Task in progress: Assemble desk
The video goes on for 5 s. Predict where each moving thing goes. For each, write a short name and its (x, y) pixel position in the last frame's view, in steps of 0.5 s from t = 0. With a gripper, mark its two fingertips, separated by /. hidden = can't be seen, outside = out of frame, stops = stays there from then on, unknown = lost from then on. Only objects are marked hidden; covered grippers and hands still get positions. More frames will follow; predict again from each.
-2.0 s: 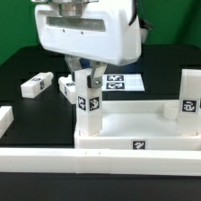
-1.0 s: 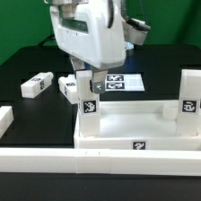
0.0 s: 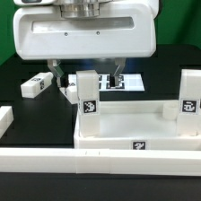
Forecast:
white desk leg: (189, 103) (189, 103) (189, 103) (189, 103) (189, 103) (191, 107) stops
gripper: (68, 86)/(110, 86) (65, 88)/(107, 85) (77, 87)/(96, 86) (76, 87)/(94, 87) (78, 86)/(92, 89) (83, 86)/(89, 90) (82, 84)/(92, 92) (73, 85)/(104, 91) (68, 87)/(108, 89) (67, 88)/(109, 86) (75, 88)/(100, 86)

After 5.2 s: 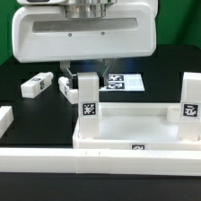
white desk leg: (89, 106) (88, 106) (88, 106) (89, 106) (89, 106) (89, 106) (88, 106) (88, 106) (87, 106) (84, 106) (81, 106)
white desk top: (138, 129) (139, 129) (139, 129) (139, 129) (139, 129) (139, 129) (138, 129) (137, 130) (136, 130) (136, 131) (134, 131)
white desk leg: (191, 107) (191, 107) (191, 107) (191, 107) (191, 107) (191, 107) (190, 107) (190, 107) (189, 109) (188, 110) (186, 111)
gripper: (78, 88)/(97, 87) (78, 87)/(96, 88) (81, 86)/(93, 89) (86, 85)/(92, 90) (78, 84)/(102, 93) (70, 87)/(108, 91) (67, 90)/(109, 88) (67, 90)/(105, 87) (77, 89)/(96, 88) (77, 89)/(96, 89) (72, 88)/(89, 90)

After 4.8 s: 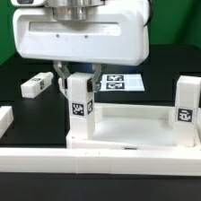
gripper: (73, 88)/(91, 90) (71, 87)/(87, 90) (66, 84)/(95, 90) (90, 69)/(116, 75) (90, 72)/(117, 79) (100, 75)/(123, 83) (106, 77)/(125, 86) (119, 83)/(124, 94) (126, 86)/(124, 98) (122, 102)/(120, 117) (119, 108)/(119, 117)

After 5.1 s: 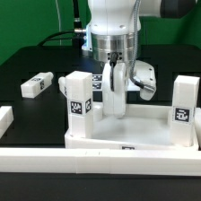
white desk leg: (80, 105) (83, 107) (82, 106) (83, 105) (109, 105) (127, 102) (150, 97) (167, 92) (172, 85) (166, 79) (161, 75)
white desk top: (132, 130) (136, 131) (131, 126) (124, 122) (123, 116) (123, 113) (130, 112) (134, 109) (132, 107) (124, 105) (116, 105)
white desk leg: (184, 111) (189, 111) (184, 103) (176, 96) (174, 84) (167, 78) (162, 72) (152, 67) (138, 64) hidden hidden
white desk leg: (71, 90) (71, 90) (71, 90) (71, 90) (71, 90) (71, 90) (71, 90) (71, 90) (71, 90) hidden (61, 90)
gripper: (120, 108)/(119, 117) (119, 112)/(119, 113) (108, 108)/(108, 110) (98, 107)/(99, 108) (87, 108)/(88, 109) (84, 109)/(86, 110) (90, 112)/(93, 112) (94, 115)/(97, 115) (101, 117)/(104, 116) (97, 117)/(100, 116) (106, 120)/(108, 119)

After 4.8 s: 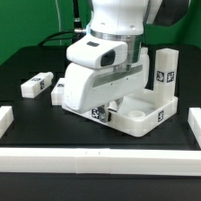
white desk leg: (166, 77) (155, 73) hidden hidden hidden hidden hidden hidden (177, 86) stops
white desk top: (121, 105) (110, 105) (109, 108) (113, 111) (123, 118) (132, 124) (138, 129) stops
white desk leg: hidden (84, 67) (76, 70) (74, 74) (80, 79) (86, 83) (90, 87) stops
gripper: (107, 120)/(109, 119) (108, 120)/(110, 119) (123, 125)/(123, 124) (132, 131)/(132, 129) (138, 140)/(138, 138) (153, 145)/(152, 143) (159, 148)/(158, 146) (158, 140)/(153, 118) (149, 122)/(145, 101) (145, 123)/(143, 102) (113, 115)/(136, 101)

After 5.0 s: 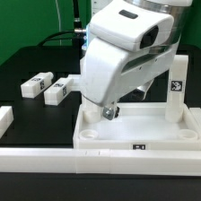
gripper: (113, 115)/(136, 101) (101, 109)/(136, 102) (71, 101)/(111, 103) (47, 98)/(84, 102) (33, 100)/(67, 104) (19, 95)/(47, 99) (19, 93)/(44, 96) (28, 92)/(48, 96) (31, 91)/(51, 94) (34, 90)/(54, 94) (40, 96)/(60, 100)

